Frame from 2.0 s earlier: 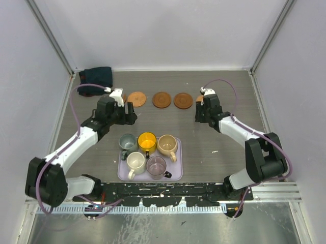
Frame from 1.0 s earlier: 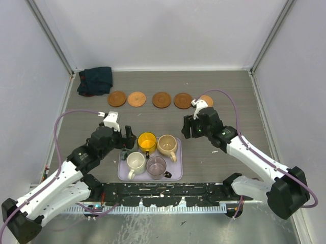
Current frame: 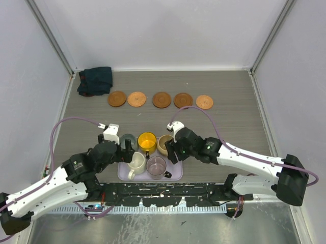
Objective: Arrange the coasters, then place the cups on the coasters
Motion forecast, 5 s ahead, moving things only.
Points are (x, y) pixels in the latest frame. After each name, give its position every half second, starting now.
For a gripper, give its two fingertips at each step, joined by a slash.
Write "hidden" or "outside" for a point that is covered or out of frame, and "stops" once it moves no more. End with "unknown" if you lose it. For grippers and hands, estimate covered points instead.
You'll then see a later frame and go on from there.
tan ceramic mug: (168, 146) (168, 146) (167, 146) (167, 145) (167, 145) (167, 144) (175, 127) (197, 102) (206, 93) stops
robot's left gripper: (116, 146)/(134, 150) (116, 148)/(133, 151) (116, 148)/(134, 151) (116, 148)/(134, 151) (116, 148)/(134, 152) (116, 148)/(134, 152) (117, 147)/(135, 150) (118, 135)/(137, 138) (112, 123)/(130, 123) stops
robot's right gripper: (169, 157)/(178, 151) (168, 159)/(178, 153) (169, 157)/(176, 153) (168, 157)/(175, 154) (168, 159)/(175, 155) (171, 157)/(174, 155) (178, 143)/(181, 141) (199, 113)/(203, 112) (204, 105)/(207, 105) stops

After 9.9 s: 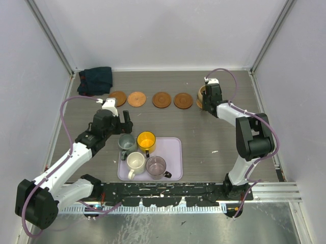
robot's left gripper: (114, 124)/(132, 123) (114, 124)/(132, 123) (114, 124)/(132, 124) (114, 124)/(132, 124) (114, 124)/(132, 124) (114, 124)/(131, 124) (114, 124)/(131, 124) (115, 126)/(132, 126) (117, 130)/(134, 131) (118, 133)/(135, 135) (117, 133)/(134, 135)
robot's right gripper: (206, 105)/(209, 105) (205, 106)/(208, 105) (204, 105)/(210, 105) (203, 104)/(212, 104) (205, 108)/(214, 108) (207, 109)/(216, 109) (201, 110)/(210, 110) (177, 130)/(186, 127) (171, 148)/(179, 143) (169, 169)/(176, 161) (165, 180)/(173, 171)

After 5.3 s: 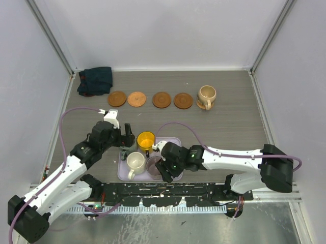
translucent purple mug: (157, 168) (159, 165) (162, 163) hidden hidden hidden hidden hidden hidden hidden hidden
robot's right gripper: (164, 180)/(172, 171) (167, 177)/(170, 173) (169, 175)/(171, 173) (172, 165)/(175, 163) (174, 164)/(176, 162) (169, 162)/(175, 158) (169, 158)/(172, 157) (170, 155)/(173, 154) (177, 142)/(180, 141) (178, 113)/(181, 112) (182, 102)/(185, 101)

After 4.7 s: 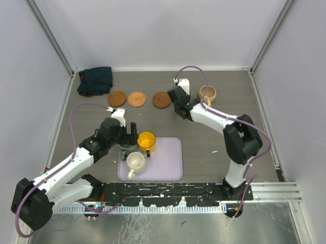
robot's left gripper: (121, 133)/(138, 136) (123, 131)/(139, 134) (123, 131)/(139, 133) (123, 131)/(139, 133) (123, 130)/(139, 133) (122, 130)/(139, 133) (122, 130)/(139, 133) (122, 130)/(139, 132) (117, 137)/(134, 139) (113, 150)/(130, 152) (115, 150)/(129, 151)
robot's right gripper: (181, 106)/(183, 106) (182, 101)/(185, 101) (182, 101)/(185, 101) (183, 103)/(186, 103) (183, 103)/(186, 103) (183, 104)/(187, 104) (180, 102)/(190, 102) (181, 97)/(193, 97) (169, 118)/(181, 116) (167, 126)/(179, 123) (166, 127)/(177, 124)

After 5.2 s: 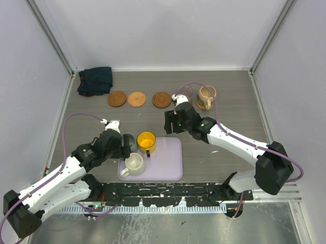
yellow mug with black handle: (146, 142) (146, 142) (146, 142) (146, 142) (145, 141) hidden (147, 137) (152, 125) hidden hidden (163, 91)
robot's right gripper: (165, 128)/(176, 125) (155, 145)/(165, 140) (148, 152)/(157, 148) (147, 152)/(155, 148) (145, 153)/(153, 149) (150, 153)/(152, 152) (153, 154)/(155, 152) (156, 141)/(158, 140) (158, 105)/(160, 105) (162, 98)/(164, 97) (163, 99)/(165, 99)

